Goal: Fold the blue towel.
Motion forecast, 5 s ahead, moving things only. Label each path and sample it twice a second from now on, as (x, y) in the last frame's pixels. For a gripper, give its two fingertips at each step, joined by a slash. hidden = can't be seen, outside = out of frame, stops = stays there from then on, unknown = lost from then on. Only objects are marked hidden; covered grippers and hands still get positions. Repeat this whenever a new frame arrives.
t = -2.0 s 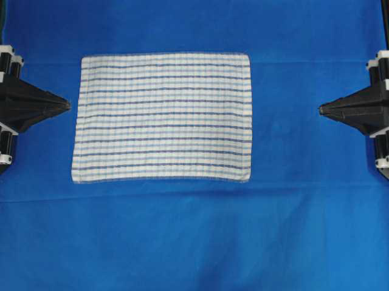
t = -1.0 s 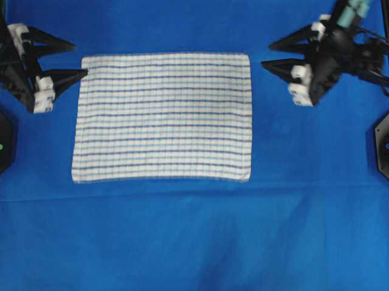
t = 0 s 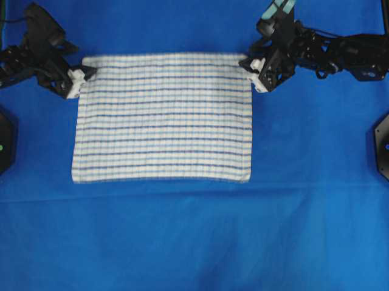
blue-striped white towel: (163, 117) (163, 116) (164, 114) (164, 115) (163, 128) (162, 140) (162, 145) stops
robot's left gripper: (78, 47)/(99, 71) (88, 56)/(93, 63) (89, 60)/(91, 63) (92, 59)/(94, 62) (96, 101)/(98, 105) (83, 143)/(83, 147) (79, 149)/(79, 153) (78, 139)/(78, 163) (79, 119)/(82, 149) (76, 97)/(85, 128) (86, 102)/(97, 132)
robot's right gripper: (238, 68)/(255, 44) (243, 61)/(249, 52) (242, 56)/(248, 47) (241, 56)/(247, 47) (247, 101)/(251, 90) (255, 148)/(256, 135) (253, 161)/(255, 148) (242, 168)/(244, 148) (240, 142)/(248, 111) (239, 125)/(252, 94) (241, 124)/(254, 95)

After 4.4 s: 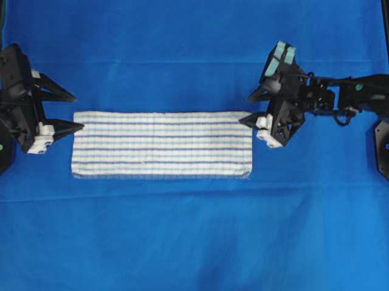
blue-striped white towel: (162, 145) (162, 145) (162, 145) (163, 141) (166, 127) (168, 118) (170, 109) (182, 95) (211, 86) (225, 89) (223, 97)
robot's left gripper: (76, 97)/(84, 129) (86, 101)/(96, 131) (87, 112)/(92, 124) (87, 118)/(88, 121) (86, 105)/(87, 109) (77, 107)/(78, 111) (87, 122)/(87, 126) (134, 146)/(134, 151) (196, 167)/(196, 172) (255, 178)/(255, 183) (234, 176)/(234, 180)
robot's right gripper: (239, 126)/(251, 94) (241, 124)/(254, 95) (242, 125)/(247, 110) (242, 123)/(246, 113) (246, 111)/(250, 99) (253, 101)/(257, 89) (246, 82)/(251, 70) (228, 32)/(235, 21) (228, 5)/outside (246, 2)/outside (221, 7)/outside

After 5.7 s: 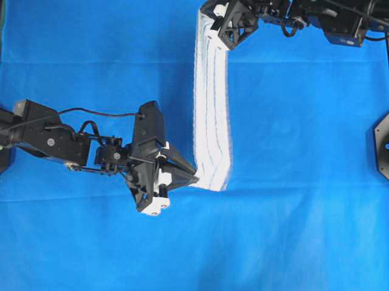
blue-striped white towel: (212, 102) (202, 103) (195, 106) (195, 106) (195, 106) (195, 107) (195, 107) (195, 106) (195, 105) (195, 89) (195, 95)
robot's left gripper: (199, 173)/(200, 182) (188, 161)/(191, 192) (146, 121)/(145, 156) (110, 78)/(112, 116) (116, 71)/(120, 110) (142, 22)/(160, 53) (163, 12)/(183, 37) (168, 17)/(184, 36) (177, 25)/(180, 29) (178, 6)/(180, 9) (177, 6)/(179, 10)
robot's right gripper: (199, 13)/(206, 2) (195, 21)/outside (225, 30)/outside (258, 98)/(264, 61) (251, 99)/(259, 57) (226, 48)/(244, 16) (222, 46)/(242, 20) (223, 44)/(241, 21) (225, 37)/(232, 28) (226, 19)/(233, 11) (226, 19)/(233, 10)

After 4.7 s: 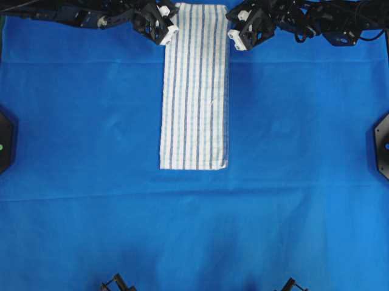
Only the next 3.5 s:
blue-striped white towel: (195, 87) (195, 100) (194, 113) (194, 122) (194, 127) stops
robot's left gripper: (178, 4)/(181, 8) (174, 22)/(177, 26) (172, 96)/(173, 100) (174, 139)/(174, 144) (170, 149)/(170, 154) (167, 139)/(167, 165) (144, 123)/(142, 156) (80, 103)/(75, 142)
robot's right gripper: (226, 18)/(233, 10) (225, 34)/(231, 25) (222, 95)/(226, 84) (221, 139)/(223, 127) (222, 154)/(223, 142) (218, 166)/(223, 133) (239, 155)/(242, 119) (307, 138)/(306, 95)

